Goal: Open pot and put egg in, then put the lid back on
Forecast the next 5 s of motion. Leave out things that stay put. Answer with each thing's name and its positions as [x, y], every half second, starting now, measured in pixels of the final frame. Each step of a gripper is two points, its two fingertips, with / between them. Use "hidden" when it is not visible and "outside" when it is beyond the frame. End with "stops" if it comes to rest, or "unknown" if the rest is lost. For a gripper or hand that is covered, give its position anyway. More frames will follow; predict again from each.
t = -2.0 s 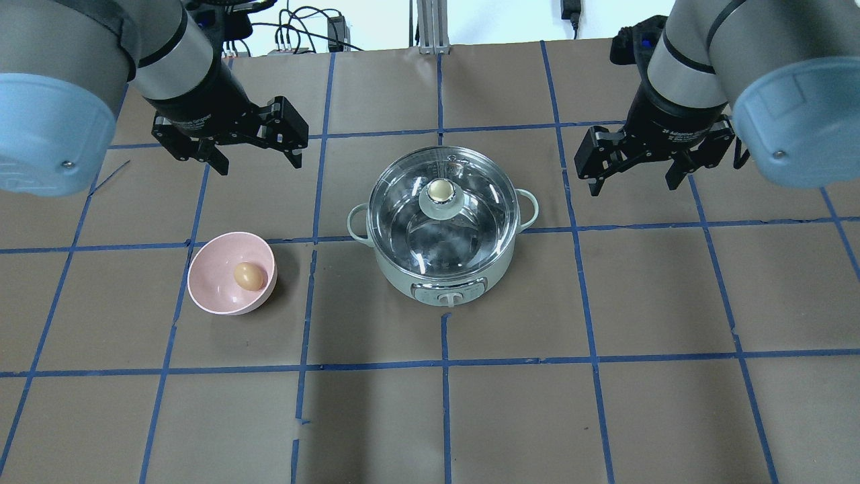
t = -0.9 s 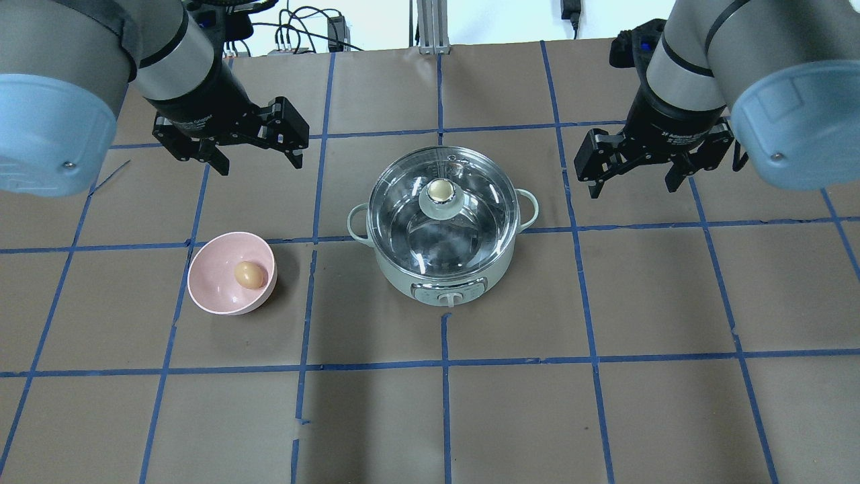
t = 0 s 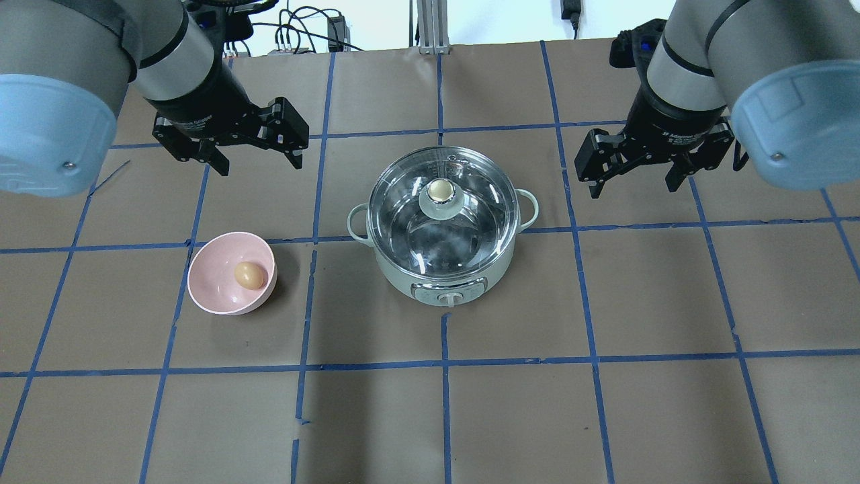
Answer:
robot's left gripper: [231, 170]/[297, 163] [229, 175]/[295, 169] [196, 210]/[256, 205] [199, 241]/[253, 236] [207, 256]/[259, 252] [208, 269]/[258, 263] [214, 276]/[263, 270] [214, 275]/[262, 270] [217, 276]/[264, 271] [219, 279]/[266, 275] [222, 281]/[265, 276]

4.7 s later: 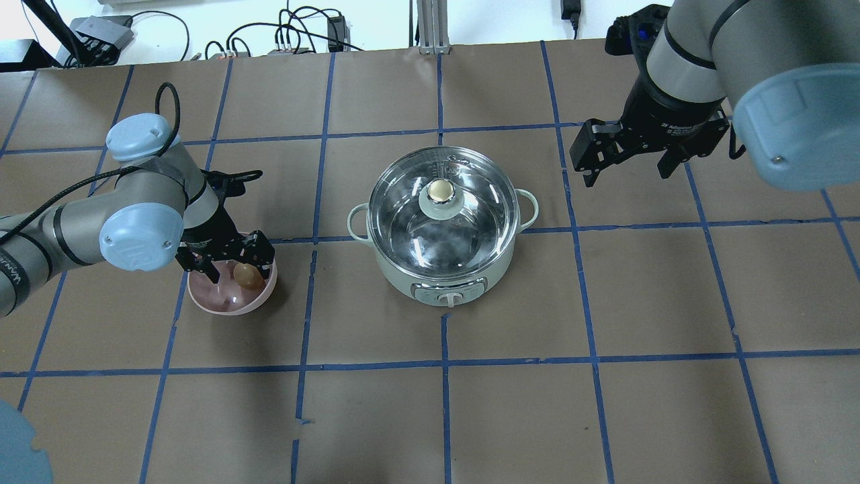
glass pot lid with knob: [443, 211] [443, 211] [443, 211] [443, 211] [443, 211] [443, 211] [443, 211] [443, 211] [444, 211] [447, 209] [465, 193]
robot's left gripper: [220, 280]/[266, 275] [223, 281]/[265, 277] [223, 282]/[265, 278] [223, 283]/[266, 279] [226, 286]/[266, 282] [235, 287]/[260, 284] stops
robot's right gripper: [590, 180]/[660, 173] [590, 181]/[660, 173] [589, 181]/[660, 174] [588, 184]/[658, 178] [566, 165]/[635, 160] [458, 149]/[521, 148] [417, 168]/[475, 169] [420, 186]/[477, 187] [424, 193]/[474, 193] [432, 194]/[463, 194] [443, 174]/[475, 174]

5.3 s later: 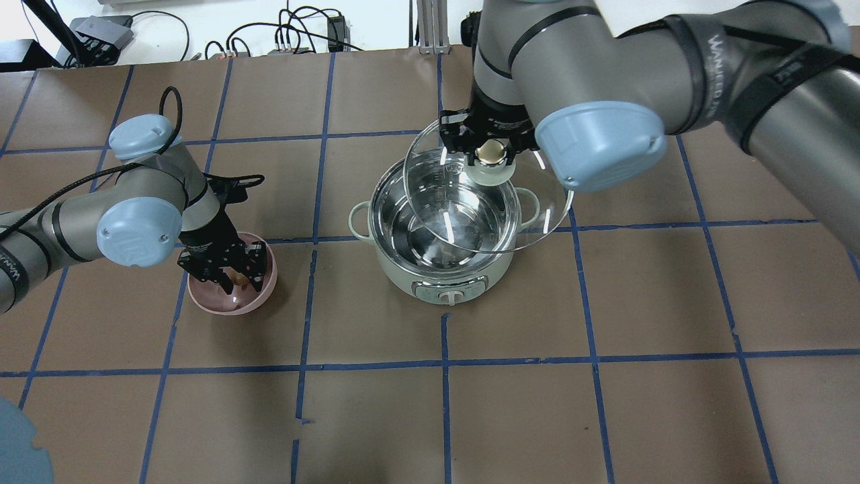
glass pot lid with knob: [488, 183] [592, 173] [650, 182] [648, 191] stops
robot's left gripper: [233, 291]/[259, 288] [228, 292]/[263, 288] [227, 297]/[263, 293] [228, 291]/[263, 288] [227, 274]/[260, 271] stops
robot's right gripper: [470, 160]/[505, 160] [571, 147]/[610, 145] [632, 155]/[672, 153] [632, 165]/[671, 164] stops

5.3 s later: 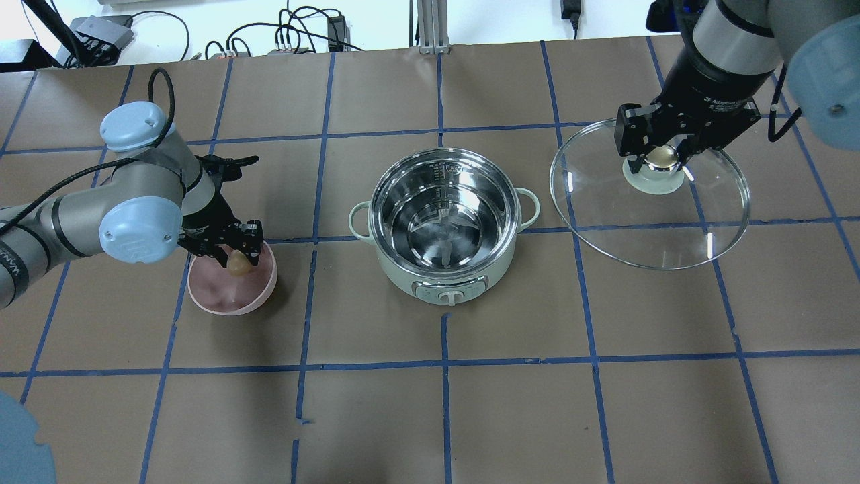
brown egg: [239, 261] [235, 253] [274, 224] [378, 213] [432, 206] [439, 220] [436, 226] [432, 227] [424, 221] [422, 216] [423, 201]
glass pot lid with knob: [650, 192] [650, 192] [650, 192] [653, 193] [653, 195] [653, 195] [652, 197] [652, 199] [642, 194] [561, 191] [494, 188]
robot's left gripper: [230, 264]/[255, 262] [217, 256]/[245, 254] [259, 228]/[290, 226] [366, 215]/[396, 212] [417, 211]/[446, 206] [426, 225]/[454, 220] [426, 228]/[454, 224] [415, 210]/[469, 201] [345, 199]/[410, 196] [241, 187]/[313, 187] [212, 180]/[282, 176]
robot's right gripper: [634, 168]/[673, 166] [634, 168]/[673, 166] [635, 168]/[674, 166] [637, 168]/[675, 166] [637, 170]/[676, 167] [637, 170]/[676, 168] [636, 174]/[674, 171] [635, 175]/[674, 172] [629, 171]/[668, 169] [550, 166]/[588, 166] [474, 163]/[510, 164]

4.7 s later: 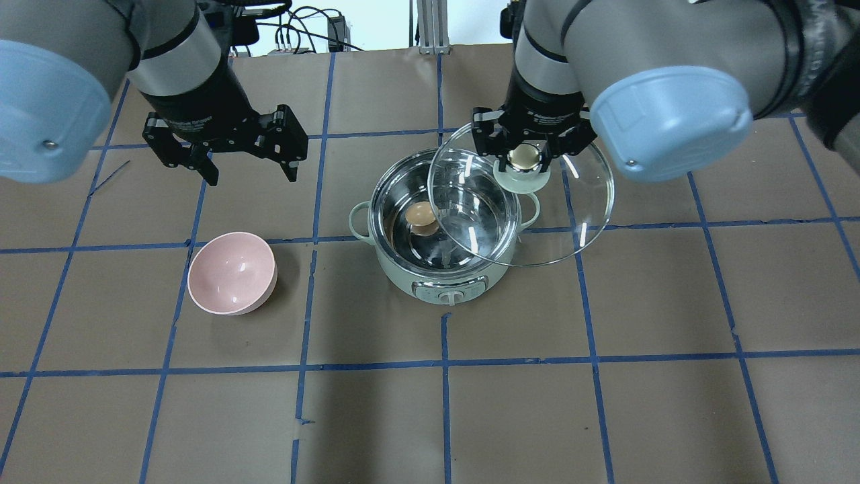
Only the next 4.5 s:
brown egg: [422, 214] [423, 196] [421, 198] hidden [418, 203] [418, 202] hidden hidden hidden hidden
glass pot lid with knob: [521, 191] [479, 188] [446, 199] [446, 217] [442, 220] [440, 218] stops
robot's right gripper: [509, 165]/[546, 166] [461, 163]/[496, 164] [432, 176]/[465, 177] [432, 200]/[463, 201] [428, 203]/[459, 205] [426, 201]/[456, 202] [423, 193]/[462, 193] [438, 161]/[497, 159] [536, 133]/[604, 131] [592, 138]/[666, 135]

